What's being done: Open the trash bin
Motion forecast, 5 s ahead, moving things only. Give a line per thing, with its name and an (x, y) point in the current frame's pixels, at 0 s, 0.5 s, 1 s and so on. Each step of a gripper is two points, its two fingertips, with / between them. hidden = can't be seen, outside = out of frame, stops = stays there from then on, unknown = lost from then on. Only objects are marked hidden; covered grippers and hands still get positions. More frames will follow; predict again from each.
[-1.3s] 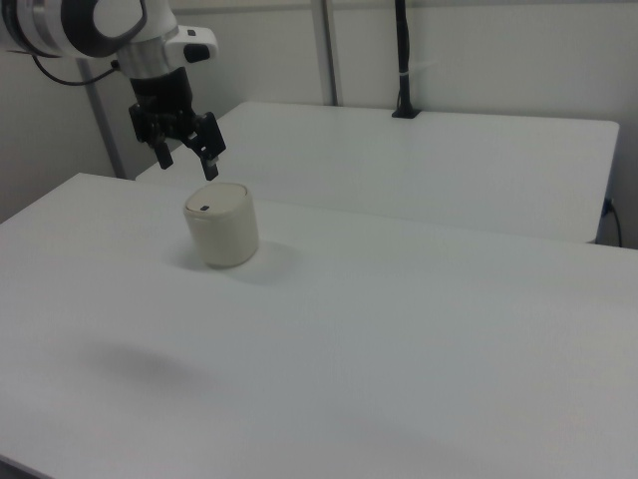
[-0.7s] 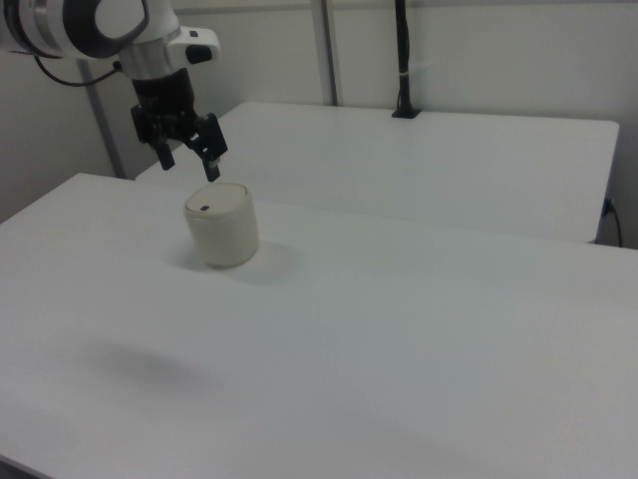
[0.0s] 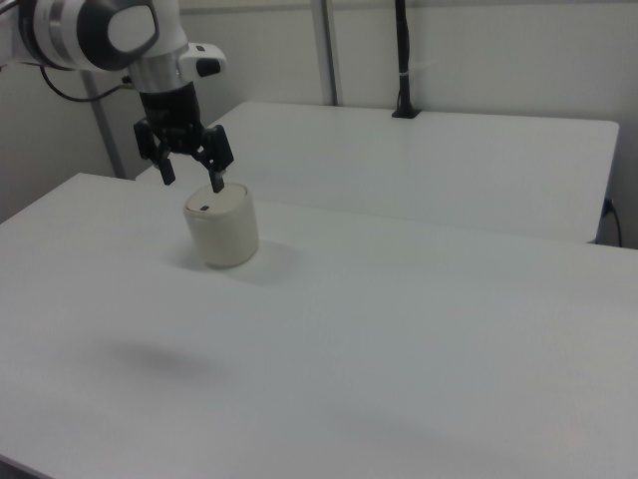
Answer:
cream trash bin lid: (216, 199) (216, 199) (216, 199) (216, 199) (216, 199) (216, 199) (219, 186) (222, 167) stops
gripper: (219, 190)/(174, 183) (213, 186)/(193, 181) (205, 178)/(205, 178) (201, 195)/(201, 195) (208, 199)/(208, 199) (205, 205)/(205, 204) (210, 191)/(209, 191) (205, 163)/(205, 163) (177, 166)/(177, 166) (185, 186)/(164, 177) (218, 186)/(178, 172)

